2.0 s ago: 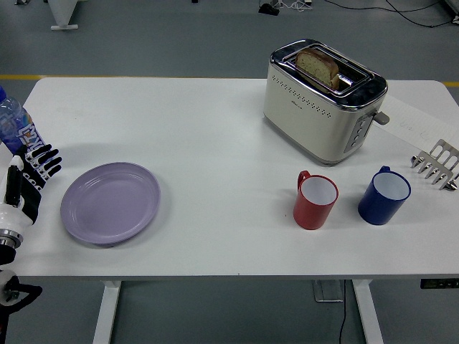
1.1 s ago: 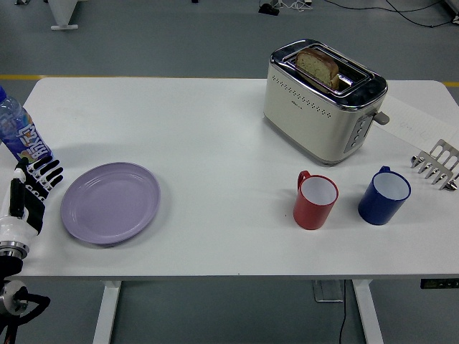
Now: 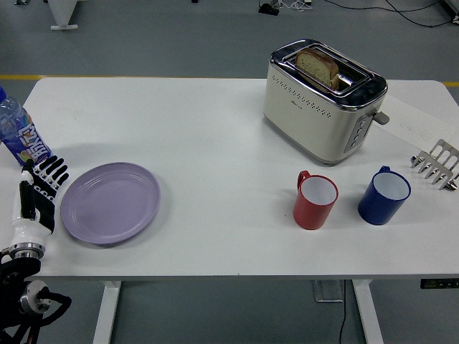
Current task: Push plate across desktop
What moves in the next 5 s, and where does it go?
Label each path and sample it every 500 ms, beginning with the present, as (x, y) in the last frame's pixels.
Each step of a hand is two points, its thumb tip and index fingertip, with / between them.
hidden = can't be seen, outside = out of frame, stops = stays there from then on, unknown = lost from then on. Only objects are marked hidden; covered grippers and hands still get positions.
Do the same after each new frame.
purple plate: (110, 203) (112, 202) (115, 201) (122, 201) (132, 201) (144, 201) (156, 203) (171, 207) (186, 213) (200, 219) (215, 225)
black and white robot hand: (30, 161)/(56, 158) (39, 163)/(66, 160) (44, 162)/(70, 159) (56, 163)/(81, 161) (69, 162)/(93, 161) (81, 159)/(106, 158) (97, 159)/(120, 159) (114, 160)/(137, 161) (132, 163)/(155, 165) (148, 166)/(171, 169) (166, 169)/(189, 173)

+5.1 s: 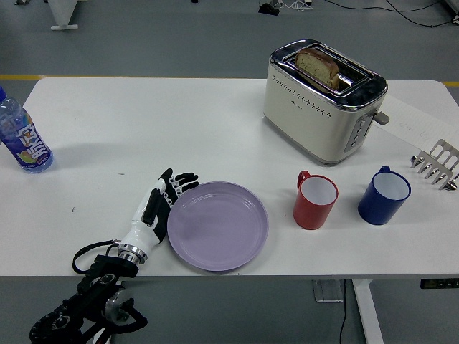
black and white robot hand: (170, 170)/(192, 174) (166, 156)/(189, 159) (127, 135)/(151, 137) (73, 141)/(98, 144) (42, 145)/(69, 147) (37, 147)/(63, 149) (33, 146)/(59, 147) (30, 145)/(57, 147) stops

